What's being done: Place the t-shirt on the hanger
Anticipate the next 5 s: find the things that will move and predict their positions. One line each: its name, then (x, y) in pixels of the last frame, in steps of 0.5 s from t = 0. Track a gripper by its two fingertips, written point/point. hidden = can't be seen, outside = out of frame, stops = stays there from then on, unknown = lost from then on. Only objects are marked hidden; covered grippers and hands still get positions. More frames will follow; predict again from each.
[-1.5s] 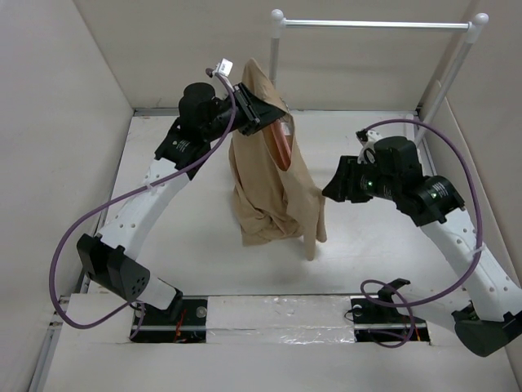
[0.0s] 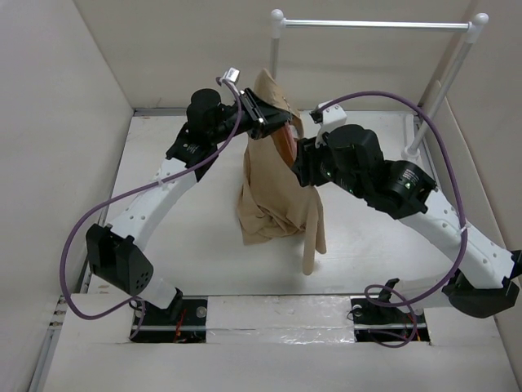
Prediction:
tan t-shirt: (280, 183) (299, 173) (319, 163) (338, 154) (359, 144) (387, 133) (388, 127) (391, 127) stops
pink hanger: (287, 139) (315, 124) (342, 109) (370, 93) (398, 79) (426, 71) (420, 67) (427, 68) (432, 69) stops
robot's left gripper: (291, 117)/(293, 114) (291, 119)/(292, 116) (285, 133)/(292, 122) (273, 138)/(276, 138) (251, 158)/(259, 160) (249, 166)/(258, 167) (253, 166)/(261, 167) (256, 167)/(264, 167) (254, 159)/(264, 160) (237, 151)/(253, 150) (239, 169)/(254, 167)
robot's right gripper: (293, 164)/(307, 159) (298, 165)/(298, 165) (323, 156)/(323, 156) (374, 120)/(375, 120) (396, 97)/(397, 97) (421, 83)/(422, 83) (415, 80)/(415, 80) (416, 80)/(421, 84) (424, 64)/(448, 82) (368, 127)/(388, 132) (308, 208)/(325, 206)

